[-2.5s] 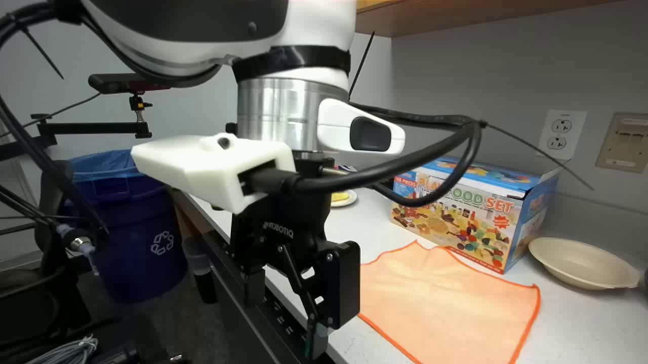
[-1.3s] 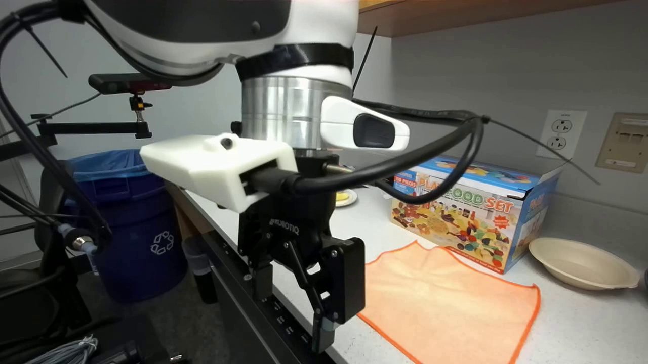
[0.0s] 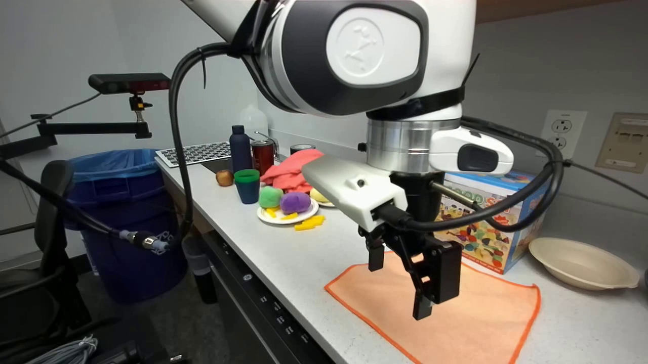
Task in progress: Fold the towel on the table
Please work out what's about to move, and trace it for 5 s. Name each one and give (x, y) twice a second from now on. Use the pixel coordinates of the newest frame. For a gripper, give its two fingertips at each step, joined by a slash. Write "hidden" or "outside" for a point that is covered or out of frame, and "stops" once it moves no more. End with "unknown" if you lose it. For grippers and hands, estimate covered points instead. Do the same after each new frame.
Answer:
orange towel: (441, 302) (441, 302) (442, 302) (442, 303) (443, 304) (443, 308) (438, 300) (438, 281) (431, 275) (420, 277) (421, 273)
gripper: (421, 315)/(378, 272) (457, 355)/(412, 298) outside/(439, 311) outside/(440, 332) outside/(436, 345) outside/(452, 357) (469, 342)/(467, 341) (450, 258)/(448, 257) (419, 251)/(418, 250) (423, 243)/(423, 242) (415, 241)/(414, 241)

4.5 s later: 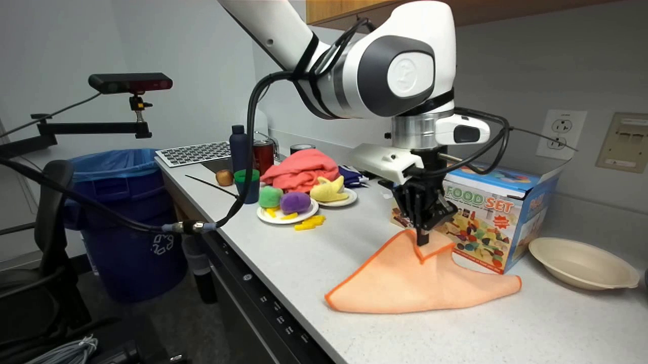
gripper: (422, 245)/(421, 244) (416, 239)/(415, 239) (418, 251)/(403, 242) (436, 212)/(404, 196) (438, 198)/(402, 180) (434, 229)/(399, 205) (429, 255)/(397, 227) (424, 256)/(395, 232) (419, 266)/(392, 243) (423, 258)/(396, 233) (416, 274)/(395, 238)

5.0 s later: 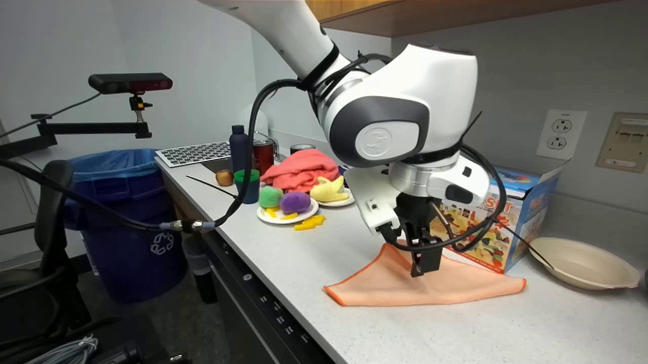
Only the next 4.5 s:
orange towel: (419, 277) (419, 277) (419, 277) (419, 278) (419, 280) (417, 284) (412, 277) (401, 269) stops
gripper: (416, 274)/(395, 238) (432, 298)/(412, 256) (422, 283)/(401, 245) (418, 269)/(400, 240) (409, 266)/(404, 258) (405, 262)/(405, 262) (402, 231)/(401, 230) (387, 226)/(378, 222) (399, 224)/(370, 212) (394, 206)/(356, 193)

